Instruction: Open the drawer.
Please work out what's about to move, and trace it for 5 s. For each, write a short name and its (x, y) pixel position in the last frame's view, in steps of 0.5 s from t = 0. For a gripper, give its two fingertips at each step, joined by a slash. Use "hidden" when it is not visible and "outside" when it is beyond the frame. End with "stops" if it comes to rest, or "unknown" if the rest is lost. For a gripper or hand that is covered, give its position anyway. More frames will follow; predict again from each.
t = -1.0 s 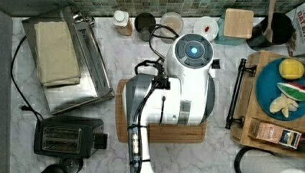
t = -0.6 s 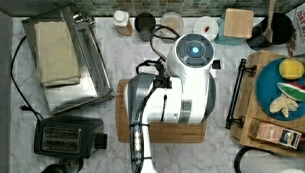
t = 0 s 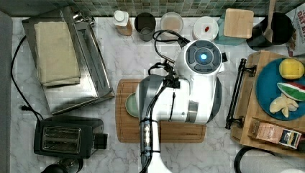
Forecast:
wooden drawer with black handle: (274, 100) (274, 100) (274, 100) (274, 100) (274, 100) (274, 100) (274, 100) (274, 100) (274, 100) (270, 99) (259, 97)
gripper: (194, 83)/(173, 72) (222, 83)/(199, 75) (241, 83)/(218, 76) (247, 85)/(224, 80) (243, 90)/(221, 86) (243, 95)/(222, 92) (246, 94)/(225, 91) (240, 97)/(221, 92) (238, 100)/(219, 96) (232, 100)/(213, 95) (221, 97)/(202, 93)

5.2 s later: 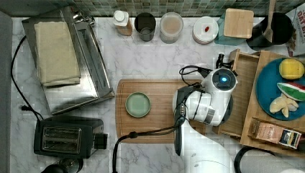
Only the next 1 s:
wooden drawer with black handle: (254, 96) (239, 93) (229, 91)
gripper: (215, 96)/(196, 92) (198, 92)/(180, 87) (188, 90)/(170, 84)

